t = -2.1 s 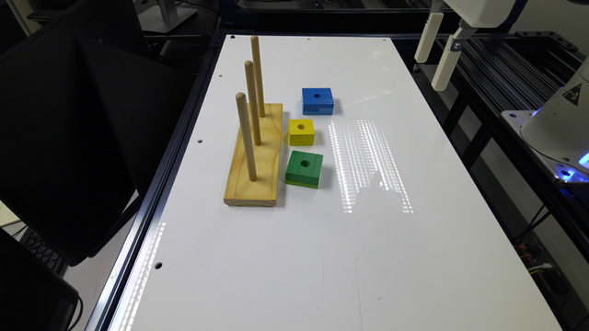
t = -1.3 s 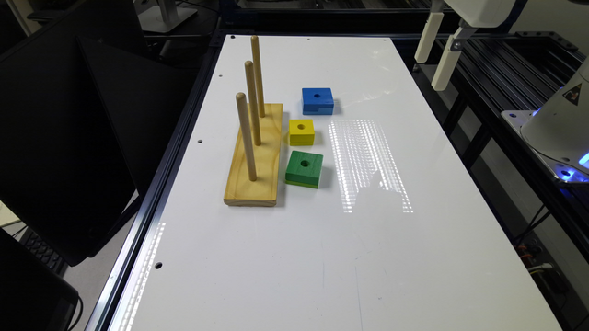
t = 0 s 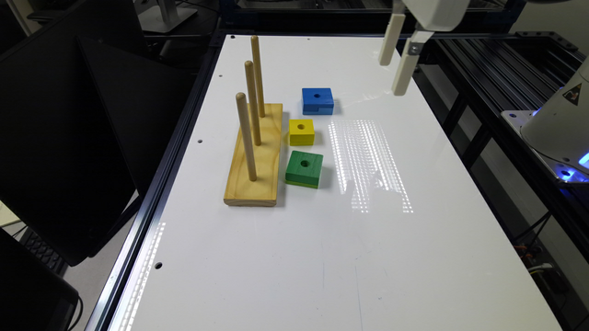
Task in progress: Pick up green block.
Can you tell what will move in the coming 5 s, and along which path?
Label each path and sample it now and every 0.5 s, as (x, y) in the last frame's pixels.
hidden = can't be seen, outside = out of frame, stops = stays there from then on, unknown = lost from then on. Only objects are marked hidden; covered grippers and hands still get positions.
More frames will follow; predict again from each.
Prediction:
gripper: (388, 72) (371, 77) (357, 87) (351, 88) (325, 102) (324, 103) (325, 109) (319, 128) (319, 133) (318, 135) (314, 148)

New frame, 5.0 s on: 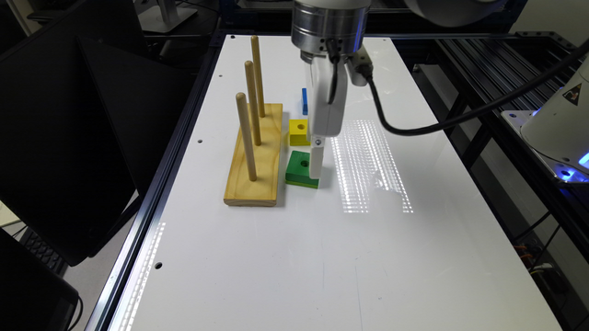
gripper: (314, 148) (299, 150) (295, 154) (294, 156) (294, 150) (294, 151) (294, 151) (297, 153) (302, 156) (303, 158) (304, 165)

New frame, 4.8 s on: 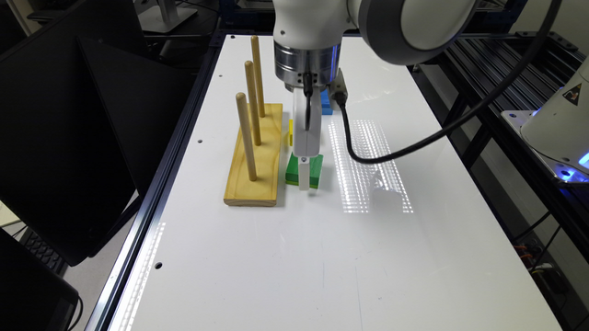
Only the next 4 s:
green block: (304, 170) (304, 170) (306, 169) (306, 169) (304, 165) (303, 155) (306, 131) (311, 98) (315, 78)
gripper: (304, 160) (303, 165) (303, 165) (303, 165) (302, 163) (300, 151) (302, 130) (308, 102) (315, 68)

